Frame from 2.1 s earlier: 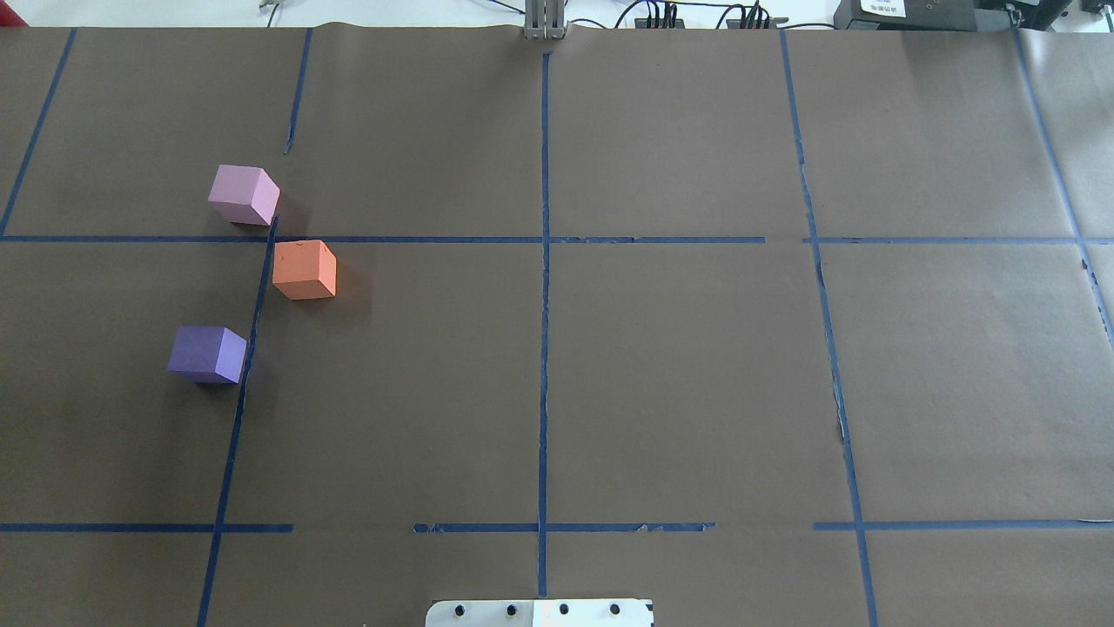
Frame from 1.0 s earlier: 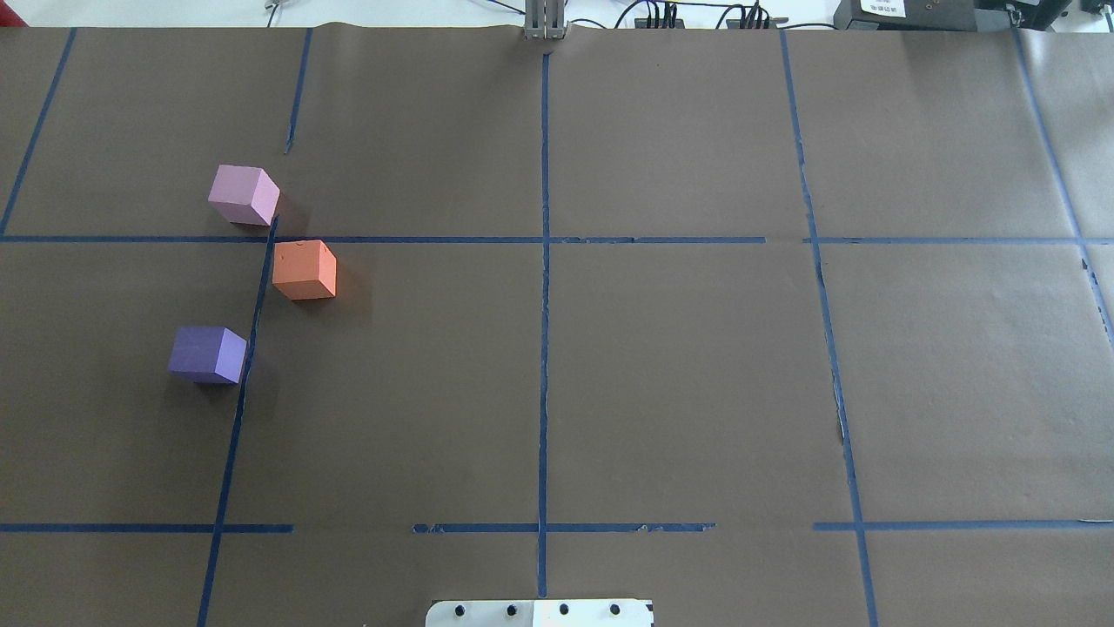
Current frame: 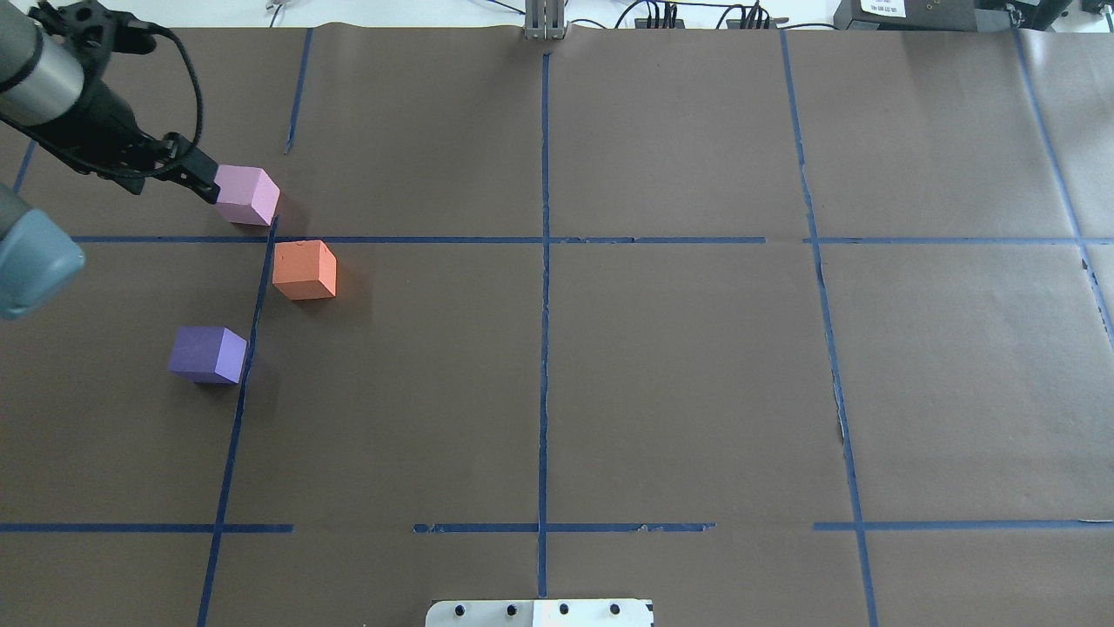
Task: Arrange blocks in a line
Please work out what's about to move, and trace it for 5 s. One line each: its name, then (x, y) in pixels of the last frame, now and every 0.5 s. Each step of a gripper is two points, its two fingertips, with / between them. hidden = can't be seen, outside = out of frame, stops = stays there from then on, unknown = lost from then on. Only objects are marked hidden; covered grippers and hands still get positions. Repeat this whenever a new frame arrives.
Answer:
orange block: (305, 270) (305, 270) (305, 270) (305, 270) (305, 270) (305, 270) (305, 270) (305, 270) (305, 269) (303, 264) (293, 243)
robot's left gripper: (137, 187)/(207, 197) (204, 219)/(272, 227) (222, 243)/(289, 243) (248, 265)/(313, 259) (262, 279)/(325, 272) (271, 288)/(332, 282) (280, 286)/(339, 280) (277, 279)/(334, 274) (276, 277)/(331, 271) (287, 271)/(326, 266) (272, 242)/(312, 237)

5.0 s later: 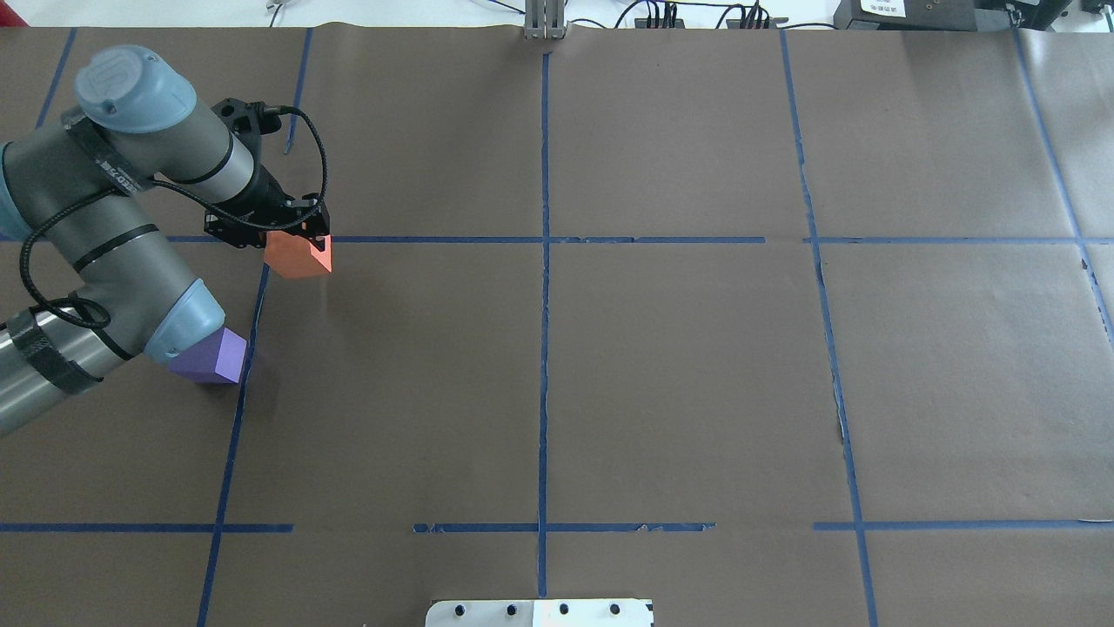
orange block: (298, 247) (239, 197) (178, 162) (163, 167) (176, 192) (210, 232) (219, 251) (214, 261) (215, 267) (221, 269) (226, 270)
robot's left gripper: (274, 245)/(314, 239) (224, 203)/(269, 199) (152, 151)/(201, 152) (136, 168)/(183, 172) (150, 188)/(194, 186) (197, 238)/(237, 235) (203, 252)/(243, 252) (197, 261)/(237, 261) (198, 268)/(237, 269) (203, 270)/(241, 271) (196, 268)/(246, 270)

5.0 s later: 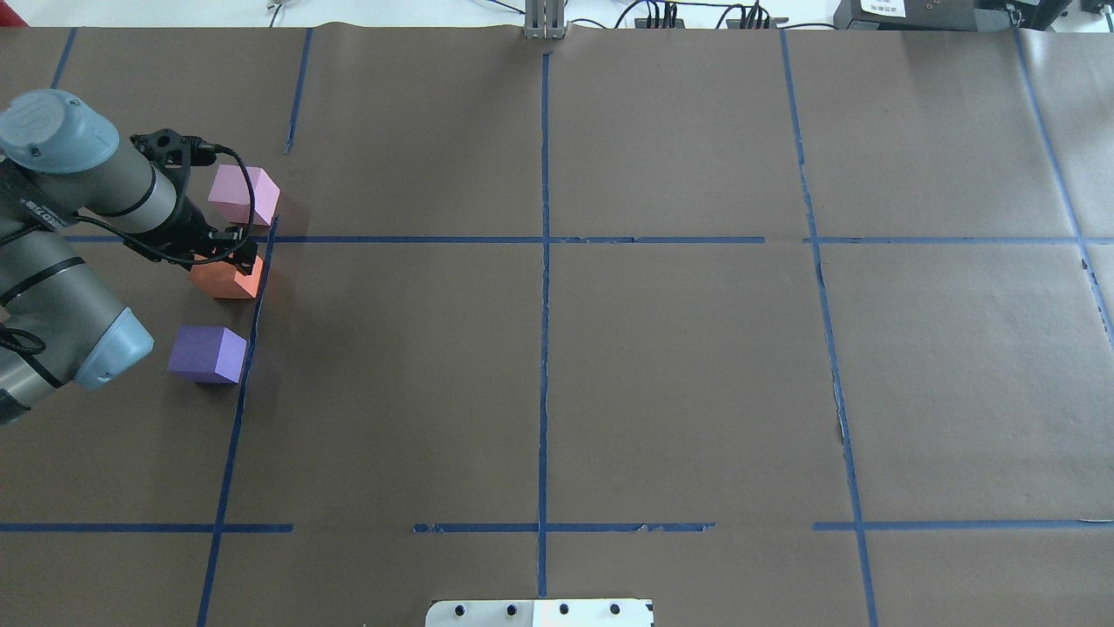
robot's left gripper: (198, 268)/(245, 270) (189, 265)/(251, 269) (185, 260)/(250, 264) (106, 205)/(178, 217) outside outside outside outside outside outside outside

